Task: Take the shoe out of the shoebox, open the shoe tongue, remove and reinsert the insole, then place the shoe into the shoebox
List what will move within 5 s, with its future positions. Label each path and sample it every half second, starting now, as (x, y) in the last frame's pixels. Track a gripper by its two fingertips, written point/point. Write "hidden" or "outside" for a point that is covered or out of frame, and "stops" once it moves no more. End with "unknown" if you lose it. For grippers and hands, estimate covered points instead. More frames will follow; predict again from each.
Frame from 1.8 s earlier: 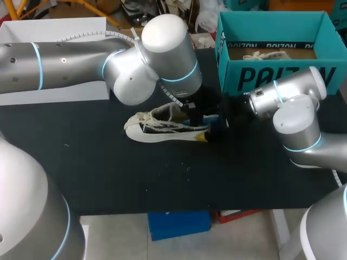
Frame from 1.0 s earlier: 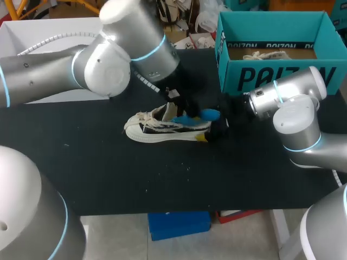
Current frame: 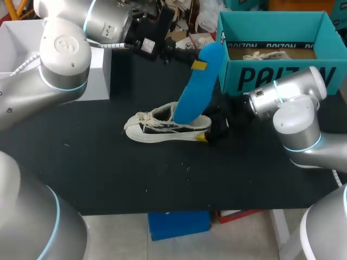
blue and white insole: (199, 85) (206, 80) (209, 64) (211, 47) (214, 36) stops
robot's left gripper: (206, 66)/(207, 66) (209, 58)/(209, 59) (206, 38)/(206, 38) (210, 18)/(210, 18) (212, 7)/(211, 7) stops
robot's right gripper: (195, 138)/(194, 121) (195, 138)/(194, 121) (195, 138)/(194, 121) (195, 138)/(194, 121) (196, 140)/(194, 121) (205, 130)/(199, 111) (206, 118)/(200, 100) (203, 124)/(200, 103) (200, 125)/(197, 104) (197, 125)/(195, 103) (200, 130)/(198, 109)

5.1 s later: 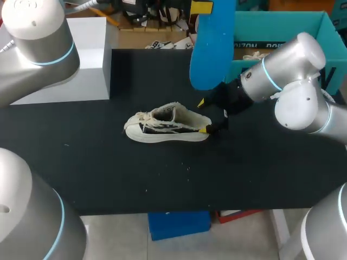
robot's right gripper: (200, 132)/(198, 111) (200, 137)/(200, 117) (199, 139)/(198, 119) (206, 127)/(202, 107) (205, 114)/(201, 92) (197, 111)/(191, 91) (191, 113)/(185, 93) (185, 115)/(178, 96) (179, 118)/(173, 100) (175, 122)/(171, 104) (172, 117)/(171, 113)

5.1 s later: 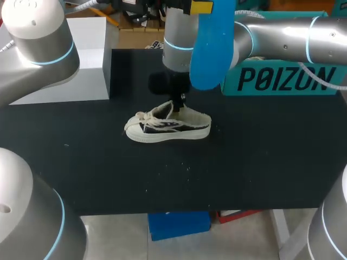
black and white canvas sneaker: (168, 123) (168, 123) (184, 100) (189, 91) (188, 95) (185, 101) (180, 107) stops
robot's right gripper: (171, 116)/(171, 115) (171, 116)/(171, 115) (188, 91)/(188, 90) (196, 79)/(196, 79) (192, 87)/(193, 86) (192, 96)/(194, 96) (186, 102)/(188, 102) (184, 104)/(188, 104) (180, 100)/(203, 102) (185, 81)/(211, 90) (194, 80)/(215, 93)

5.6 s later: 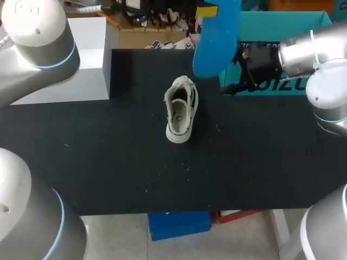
blue and white insole: (218, 31) (217, 29) (215, 58) (206, 99) (198, 121) (195, 135) (186, 144) (176, 143) (176, 139) (168, 119) (176, 101)
robot's left gripper: (217, 9)/(217, 10) (218, 19)/(218, 21) (225, 53)/(224, 56) (206, 110)/(205, 112) (199, 125)/(198, 127) (202, 161)/(202, 162) (180, 163)/(180, 164) (175, 163)/(175, 164) (175, 162)/(175, 163) (166, 143)/(165, 143) (173, 122)/(172, 123)

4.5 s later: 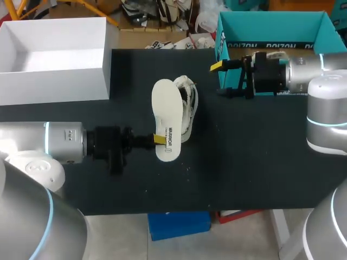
blue and white insole: (168, 119) (176, 101) (181, 93) stops
robot's left gripper: (166, 143)/(165, 143) (173, 122)/(172, 123) (178, 112)/(178, 113) (178, 112)/(178, 112) (178, 112)/(178, 112) (178, 112)/(178, 112) (172, 107)/(166, 114) (161, 99)/(143, 116) (169, 97)/(145, 112) (184, 101)/(156, 107) (191, 101)/(162, 104)
robot's right gripper: (210, 70)/(215, 90) (210, 70)/(215, 90) (210, 69)/(213, 89) (200, 72)/(202, 91) (186, 78)/(188, 96) (181, 85)/(182, 90) stops

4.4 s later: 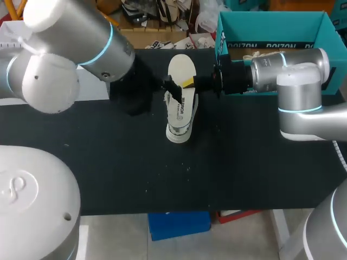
robot's left gripper: (181, 102)/(154, 109) (190, 100)/(161, 104) (193, 95)/(164, 99) (192, 76)/(165, 80) (193, 58)/(166, 63) (192, 47)/(166, 53) (192, 55)/(166, 60) (190, 74)/(161, 79) (191, 94)/(161, 99) (185, 99)/(158, 107) (174, 99)/(155, 112)

